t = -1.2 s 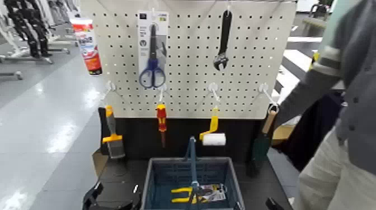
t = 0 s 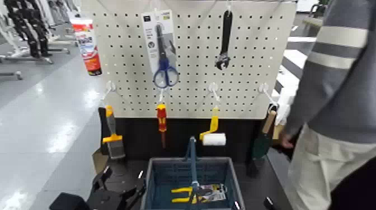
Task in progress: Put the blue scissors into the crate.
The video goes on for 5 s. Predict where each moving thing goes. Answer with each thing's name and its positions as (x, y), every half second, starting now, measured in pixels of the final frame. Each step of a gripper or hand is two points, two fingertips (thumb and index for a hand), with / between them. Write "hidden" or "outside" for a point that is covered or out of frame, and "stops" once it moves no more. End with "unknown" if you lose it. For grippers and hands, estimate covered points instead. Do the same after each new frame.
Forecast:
blue scissors in card packaging: (161, 49) (152, 49) (158, 50) (159, 50) (160, 50) (162, 49) (158, 50) (155, 50) (155, 49) (155, 47) (154, 34)
hand on the left: (292, 146)/(286, 148) (290, 103)/(287, 106) outside outside outside outside outside outside outside outside outside
hand on the right: outside outside (347, 107)/(351, 111) (356, 112)/(360, 117) outside outside outside outside outside outside outside
robot's left gripper: (111, 171)/(143, 176) (116, 149)/(144, 158) (117, 125)/(142, 136) (122, 104)/(144, 115) (134, 87)/(153, 100) (141, 72)/(159, 86) (146, 60)/(164, 74) (152, 50)/(165, 62) (160, 51)/(161, 52) (160, 50)/(161, 50) (159, 35)/(160, 36)
robot's right gripper: (235, 208)/(266, 202) (235, 207)/(266, 202) (234, 205)/(265, 199) (232, 202)/(263, 196) (231, 201)/(262, 195) (230, 201)/(261, 195) (228, 200)/(259, 194) (227, 199)/(257, 193) stops

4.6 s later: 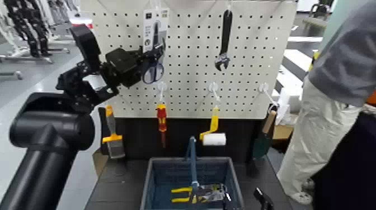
blue scissors in card packaging: (154, 46) (153, 31) (157, 51) (161, 71) (165, 100) (168, 139) (170, 163) (174, 177) (180, 190) (189, 201) (189, 201)
robot's left gripper: (160, 48)/(160, 49) (159, 32)/(160, 33) (161, 31)/(161, 31) (165, 57)/(166, 57) (172, 104)/(172, 104) (172, 141)/(172, 141) (174, 162)/(174, 162) (176, 166)/(177, 167) (168, 163)/(180, 171) (157, 160)/(178, 174) (121, 171)/(154, 181)
robot's right gripper: (226, 199)/(256, 193) (226, 200)/(255, 193) (226, 200)/(256, 194) (226, 201)/(256, 195) (226, 202)/(256, 196) (227, 203)/(256, 196) (226, 203)/(256, 196) (226, 203)/(256, 196) (226, 203)/(256, 197) (227, 203)/(256, 197) (229, 205)/(261, 200)

